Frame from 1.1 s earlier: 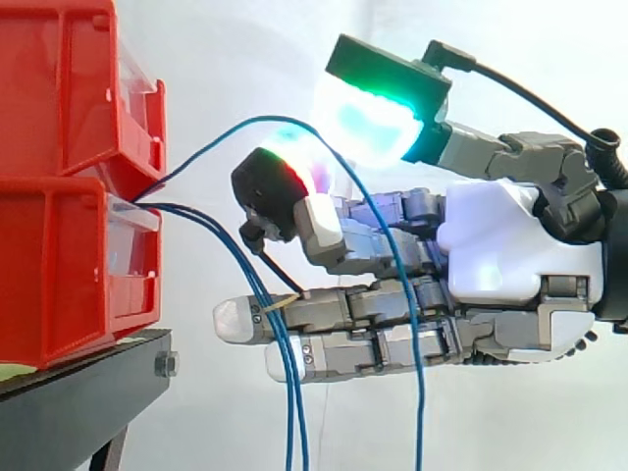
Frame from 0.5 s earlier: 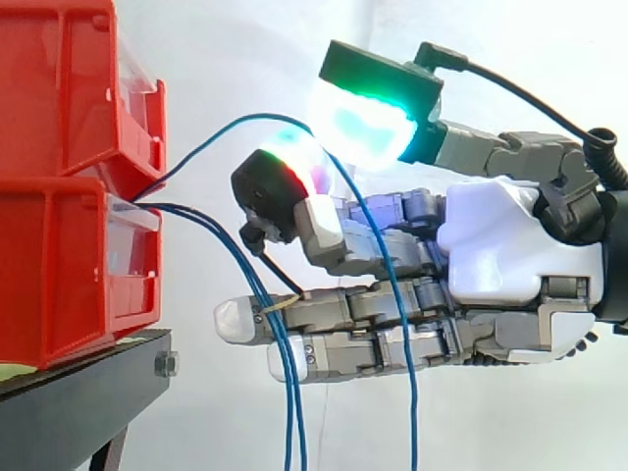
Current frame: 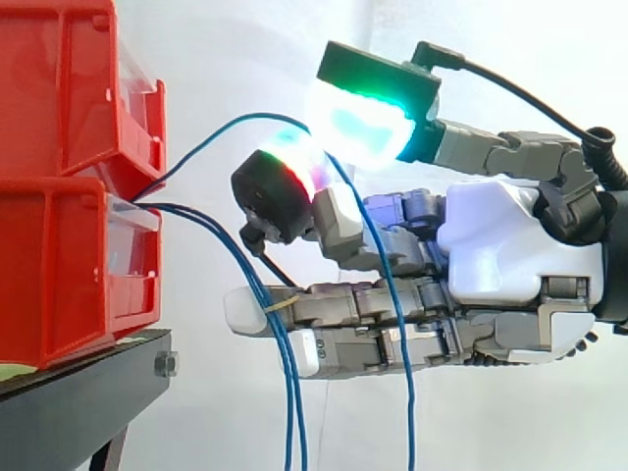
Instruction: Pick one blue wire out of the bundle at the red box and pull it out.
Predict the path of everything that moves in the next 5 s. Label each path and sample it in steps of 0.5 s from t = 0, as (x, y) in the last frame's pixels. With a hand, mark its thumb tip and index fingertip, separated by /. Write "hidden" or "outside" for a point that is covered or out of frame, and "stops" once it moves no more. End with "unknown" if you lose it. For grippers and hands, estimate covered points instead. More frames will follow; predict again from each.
single blue wire: (355, 191) (369, 195) (382, 199) (395, 203) (393, 204) (390, 204) (391, 203) (394, 201) (386, 198) (382, 191) (398, 189)
five-fingered robot hand: (331, 138)/(305, 155) (327, 139)/(308, 160) (324, 140)/(310, 166) (320, 140)/(313, 171) (332, 116)/(312, 170) (344, 92)/(311, 170) (340, 100)/(309, 167) (326, 129)/(306, 163) (325, 130)/(305, 160) (327, 125)/(306, 153) (342, 126)/(321, 155)

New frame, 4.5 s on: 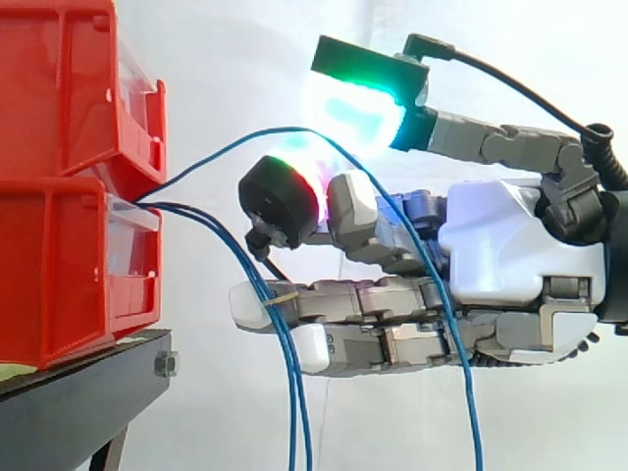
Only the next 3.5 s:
single blue wire: (382, 191) (398, 189) (412, 165) (419, 130) stops
five-fingered robot hand: (327, 125)/(306, 153) (342, 126)/(321, 155) (389, 127)/(371, 154) (449, 125)/(435, 151) stops

